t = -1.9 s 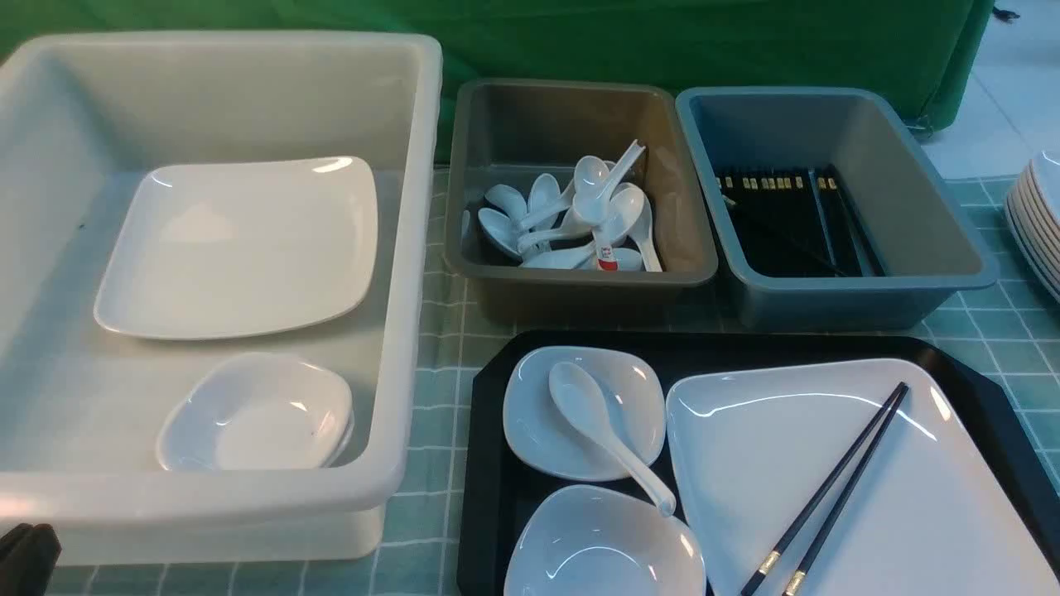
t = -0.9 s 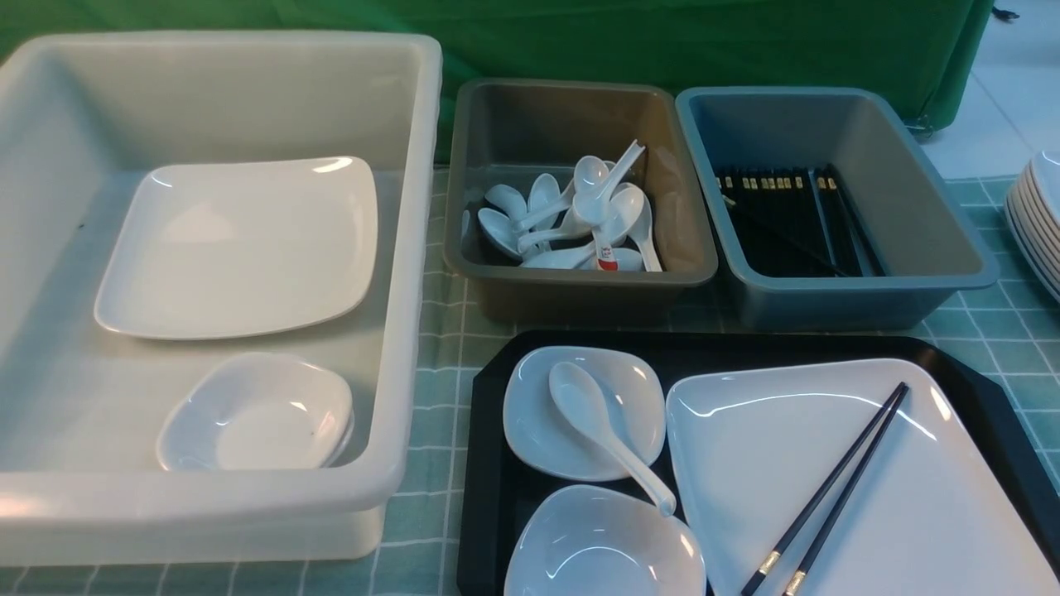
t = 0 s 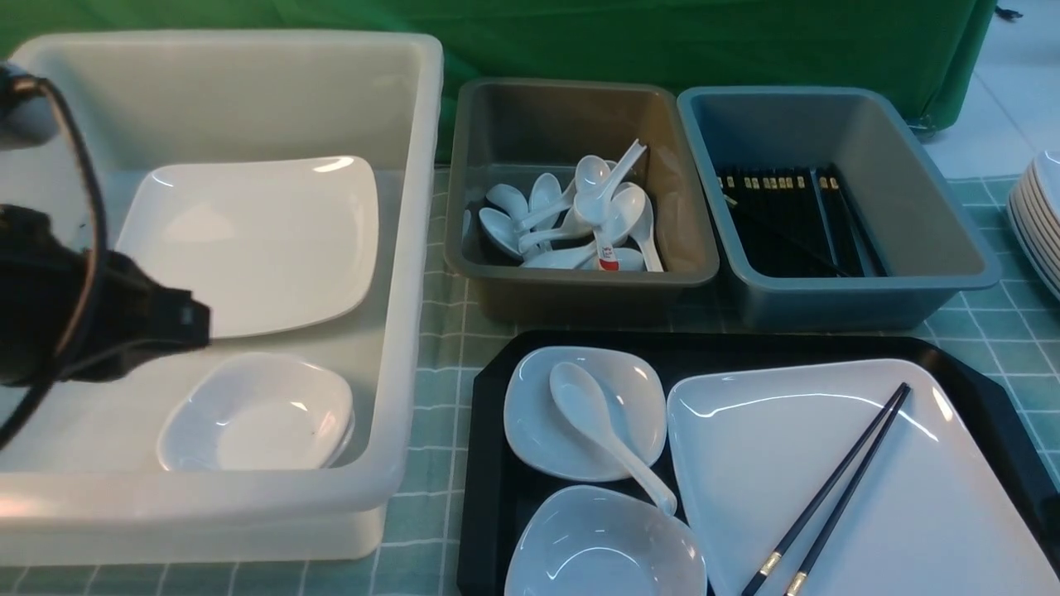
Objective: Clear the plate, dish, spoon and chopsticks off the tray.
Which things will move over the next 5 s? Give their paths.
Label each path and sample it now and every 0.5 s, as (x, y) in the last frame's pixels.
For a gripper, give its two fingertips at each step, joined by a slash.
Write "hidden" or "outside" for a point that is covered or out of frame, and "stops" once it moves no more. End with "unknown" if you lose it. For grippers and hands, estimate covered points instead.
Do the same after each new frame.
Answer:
pair of black chopsticks: (833, 493) (833, 493) (833, 493) (849, 492) (890, 420) (911, 112) (805, 216) stops
small white dish: (606, 560) (606, 560) (606, 560) (606, 560) (606, 560) (606, 560) (606, 560) (606, 560) (606, 560) (606, 562) (583, 584)
robot's left gripper: (200, 323)/(200, 323) (331, 383)/(331, 383) (317, 382)/(317, 382) (316, 382)/(316, 382) (318, 382)/(318, 382) (319, 376)/(319, 376) (322, 381)/(322, 381) (511, 358)/(511, 358) (635, 438)/(685, 441) (589, 436)/(655, 431) (603, 450)/(634, 448)
robot's right gripper: outside (871, 493)/(917, 498) (788, 487)/(877, 507) (831, 502)/(849, 505) (862, 432)/(882, 434) (901, 70)/(919, 73) (821, 139)/(882, 145) (995, 198)/(998, 198) outside stops

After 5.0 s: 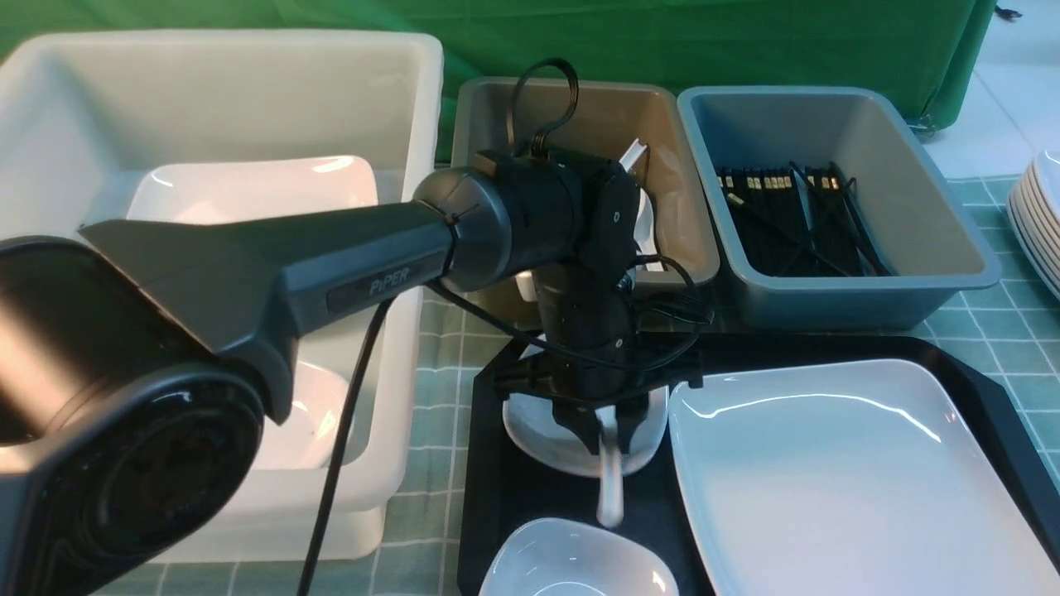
white soup spoon: (608, 440) (614, 394) (598, 113) (593, 151) (587, 189) (583, 220) stops
small white dish: (578, 588) (591, 576) (591, 576) (591, 576) (591, 576) (592, 572) (596, 551) (600, 530) (316, 205) (298, 284) (279, 363)
robot's left gripper: (603, 449)/(629, 447) (610, 398)/(627, 399) (602, 104)/(616, 102) (551, 137)/(595, 136) (568, 344)/(569, 344) (533, 470)/(588, 504) (535, 531)/(567, 552) (557, 470)/(560, 472) (241, 173)/(244, 173) (144, 367)/(147, 365) (157, 420)/(193, 398)
robot's right gripper: outside outside outside outside outside outside outside outside outside outside (1058, 279)/outside

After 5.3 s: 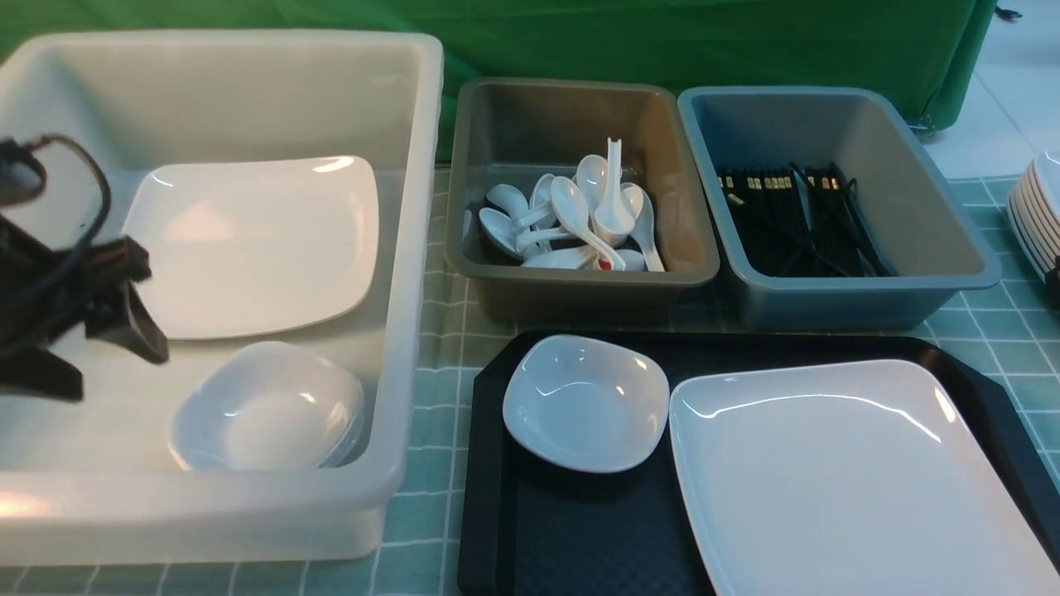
small white dish: (585, 402) (585, 402) (585, 402) (586, 403) (593, 410) (603, 409) (572, 321) (380, 201) (247, 358) (242, 397) (250, 401)
robot's left gripper: (90, 387)/(163, 356) (463, 303)/(466, 303) (526, 343)/(578, 360) (529, 356)/(588, 377) (535, 386)/(588, 404) (523, 397)/(537, 401) (548, 289)/(551, 289) (226, 142)/(229, 142) (203, 332)/(205, 332) (128, 295)/(186, 298) (345, 251)/(347, 252)
robot's right gripper: (1058, 280)/outside (1058, 280)/outside (1058, 277)/outside (1056, 277)/outside (1056, 276)/outside (1056, 273)/outside (1054, 270)/outside (1054, 264)/outside (1053, 262)/outside (1052, 262)/outside (852, 394)/(882, 375)

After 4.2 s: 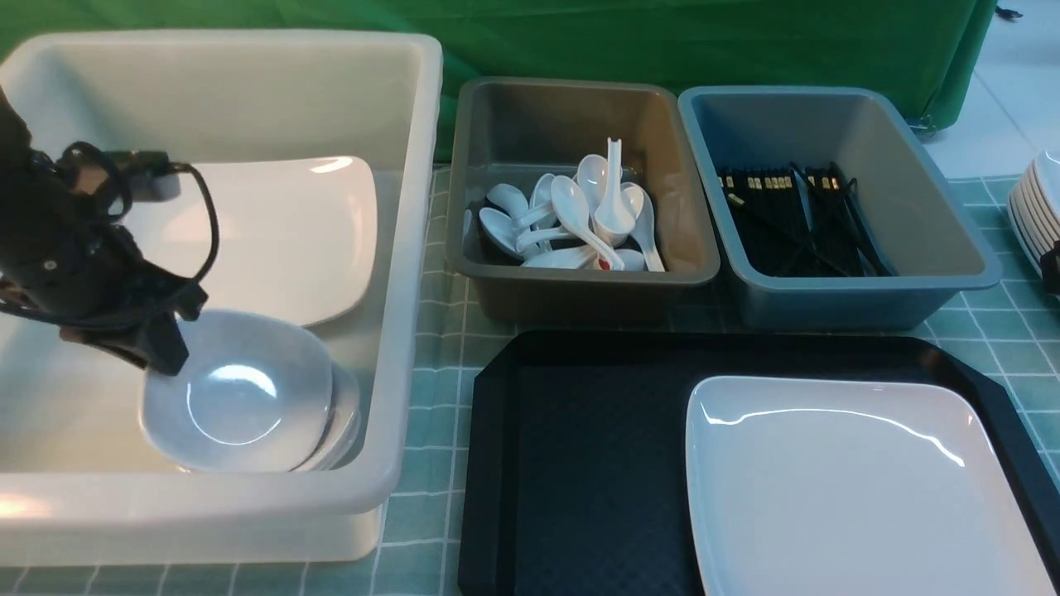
small white dish: (237, 394) (245, 398) (253, 402) (260, 406) (260, 406) (260, 406) (260, 406) (260, 406) (260, 406) (259, 404) (249, 397)
large square white plate: (860, 512) (860, 512) (860, 512) (863, 512) (877, 512) (883, 513) (794, 490) (764, 491) (732, 503) (702, 514) (697, 518)
robot's left gripper: (173, 358)/(179, 359) (196, 210)/(243, 213) (441, 316)/(441, 316) (678, 480)/(703, 490) (685, 526)/(756, 542) (723, 511)/(731, 512) (637, 437)/(641, 437) (625, 449)/(629, 449) (570, 489)/(575, 490) (529, 489)/(560, 495) (478, 441)/(526, 459)
robot's right gripper: (1053, 262)/outside (1042, 265)/outside (840, 460)/(883, 430) outside outside outside outside outside (1048, 435)/outside (890, 442)/(935, 443) (802, 427)/(853, 424)

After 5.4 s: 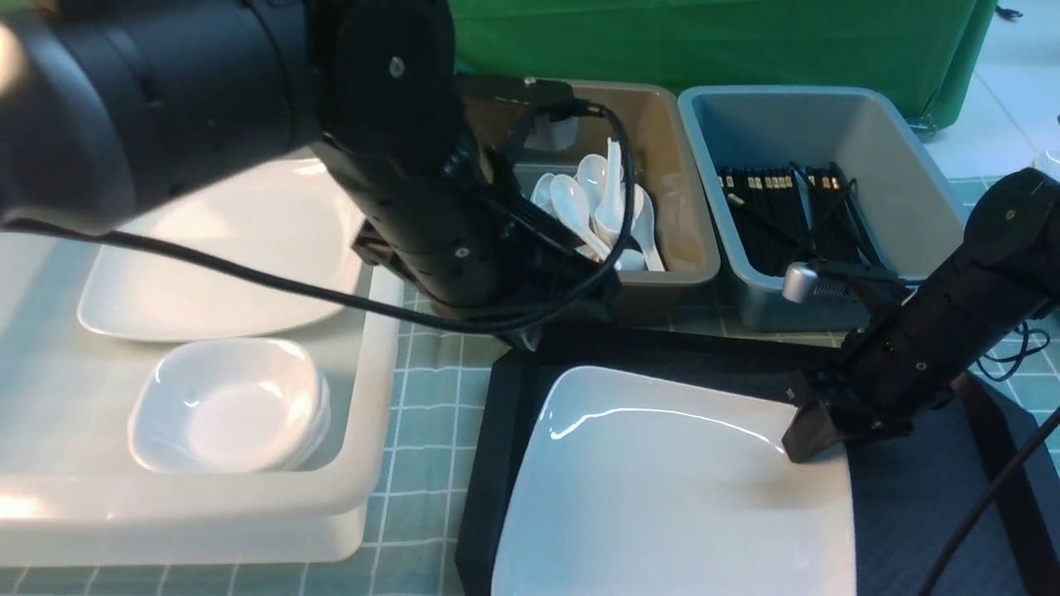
large square white plate: (679, 517) (714, 487) (737, 444) (715, 179) (378, 103) (274, 133) (235, 151) (243, 147) (248, 146) (233, 102) (282, 87)
robot's left gripper: (528, 335)/(530, 335) (491, 288)/(492, 288) (355, 220)/(356, 220) (83, 145)/(85, 145) outside outside outside stops
robot's right gripper: (793, 451)/(819, 450) (827, 395)/(838, 394) (881, 312)/(887, 311) (905, 28)/(911, 28) outside (390, 20)/(396, 19) (362, 33)/(368, 32) (366, 35)/(372, 34) (370, 37)/(376, 35) outside outside

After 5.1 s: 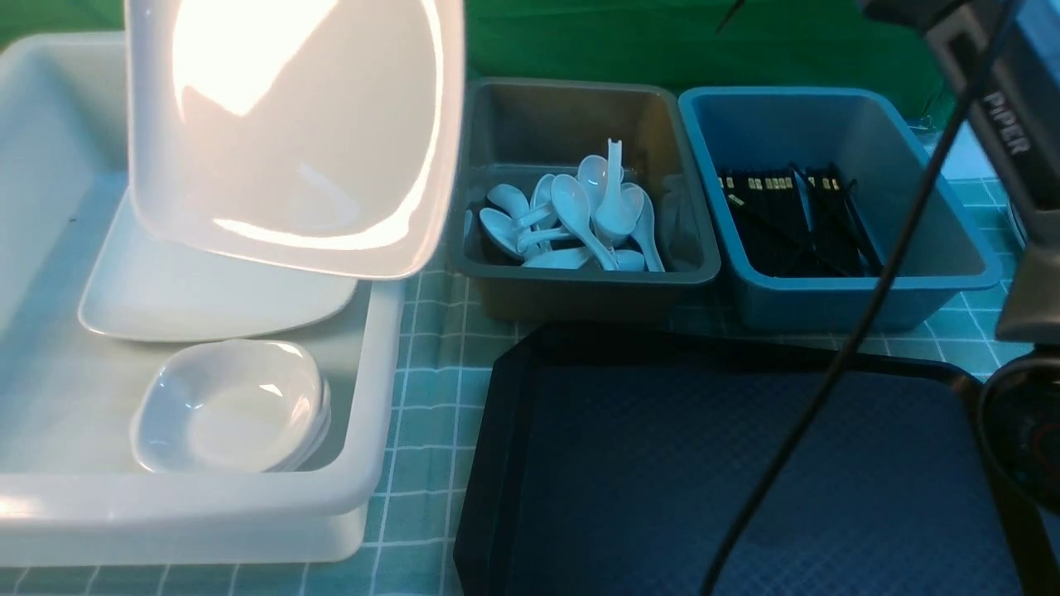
large square white plate: (295, 86) (299, 80) (302, 74) (278, 98) (246, 128) (245, 164) (265, 185) (197, 237) stops
robot's left gripper: outside outside outside outside outside outside outside outside outside (23, 75)/(25, 75) (93, 39)/(95, 39)
robot's right gripper: outside outside outside (362, 5)/(369, 5) (354, 54)/(361, 53) (355, 71)/(361, 70) (346, 61)/(363, 58) (345, 58)/(364, 55) outside outside outside

